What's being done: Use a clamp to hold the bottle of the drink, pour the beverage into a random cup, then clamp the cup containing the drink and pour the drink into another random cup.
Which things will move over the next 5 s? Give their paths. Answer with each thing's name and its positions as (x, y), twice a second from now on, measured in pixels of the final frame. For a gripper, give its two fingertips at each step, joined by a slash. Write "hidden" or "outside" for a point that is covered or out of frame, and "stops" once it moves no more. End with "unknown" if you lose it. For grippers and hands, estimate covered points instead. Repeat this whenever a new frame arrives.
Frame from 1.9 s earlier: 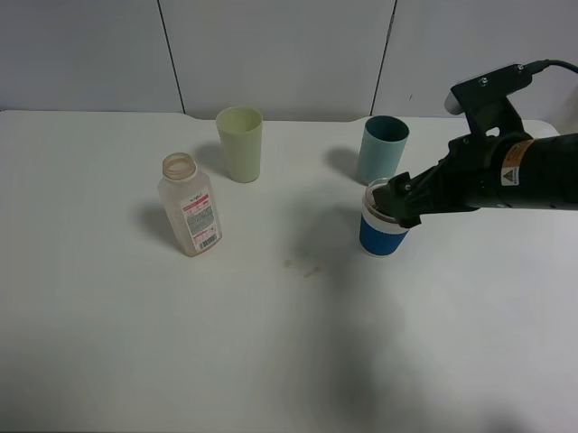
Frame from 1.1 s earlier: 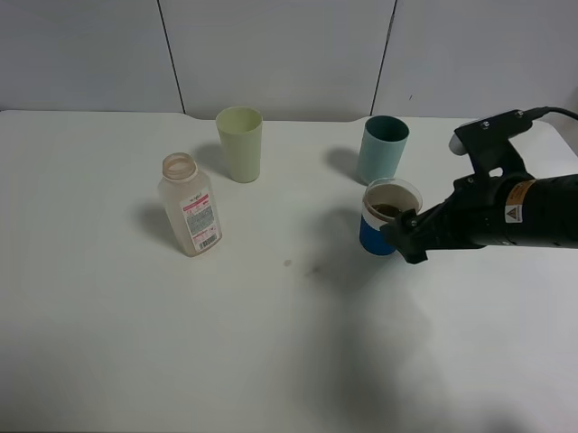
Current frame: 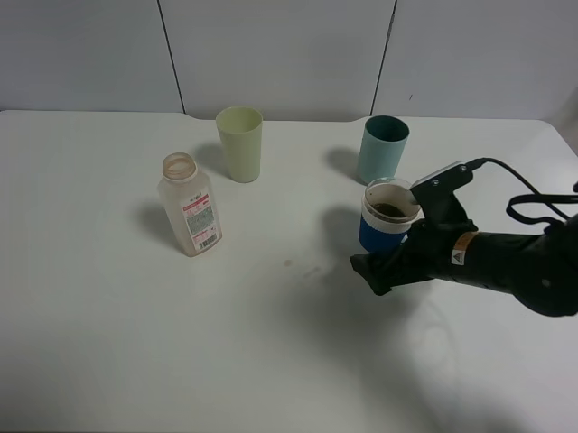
clear cup with blue and white sleeve: (387, 217) (387, 217) (387, 217) (387, 217) (390, 218) (398, 219) (411, 217) (458, 195) (505, 173) (521, 148) (493, 106)
black robot gripper: (352, 262)/(384, 243) (370, 247)/(426, 207) (359, 259)/(419, 227) (352, 243)/(411, 216) (353, 233)/(409, 210) (364, 233)/(416, 213) (379, 229)/(429, 213) (420, 206)/(471, 194) (461, 182)/(514, 176) (481, 155)/(525, 148) (459, 117)/(495, 104)

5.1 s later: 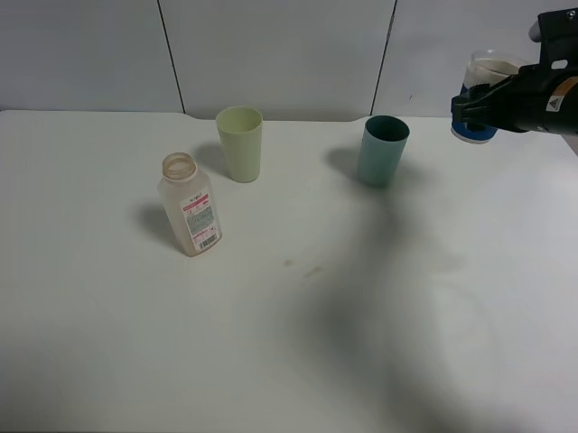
clear cup with blue and white sleeve: (486, 97) (463, 93) (441, 89) (427, 86) (425, 86) (428, 81) (430, 79) (432, 77) stops
black robot gripper: (454, 108)/(488, 94) (436, 106)/(468, 90) (418, 104)/(449, 85) (410, 105)/(440, 80) (414, 109)/(446, 74) (420, 113)/(445, 63) (425, 114)/(445, 56) (429, 115)/(445, 49) (432, 115)/(444, 47) (435, 115)/(444, 44) (437, 114)/(442, 42)

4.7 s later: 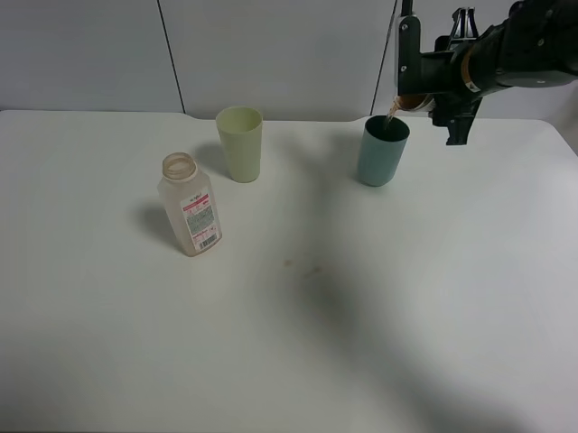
clear cup with blue and white sleeve: (435, 76) (436, 74) (437, 72) (437, 70) (438, 67) (440, 62) (432, 54) (379, 43) (327, 33) (278, 28) (316, 125)
black robot gripper: (436, 115)/(443, 43) (438, 113)/(441, 42) (440, 112)/(438, 40) (443, 110)/(433, 39) (448, 107)/(428, 38) (450, 102)/(436, 32) (432, 90)/(445, 21) (366, 65)/(398, 18) (300, 40)/(350, 16) (240, 36)/(308, 31) (278, 147)/(344, 133)

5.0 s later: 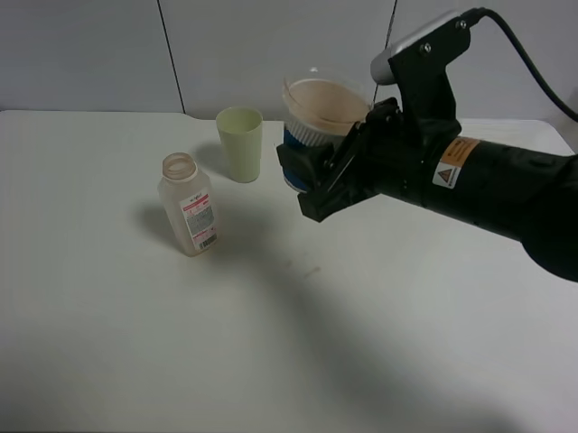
clear cup with blue and white sleeve: (319, 133) (346, 150) (342, 165) (338, 181) (334, 196) (333, 198) stops
black robot gripper: (282, 156)/(347, 142) (308, 170)/(367, 158) (309, 183)/(364, 171) (309, 195)/(361, 185) (310, 207)/(359, 198) (302, 213)/(364, 195) (294, 218)/(370, 192) (300, 163)/(369, 137) (398, 82)/(438, 65) outside outside

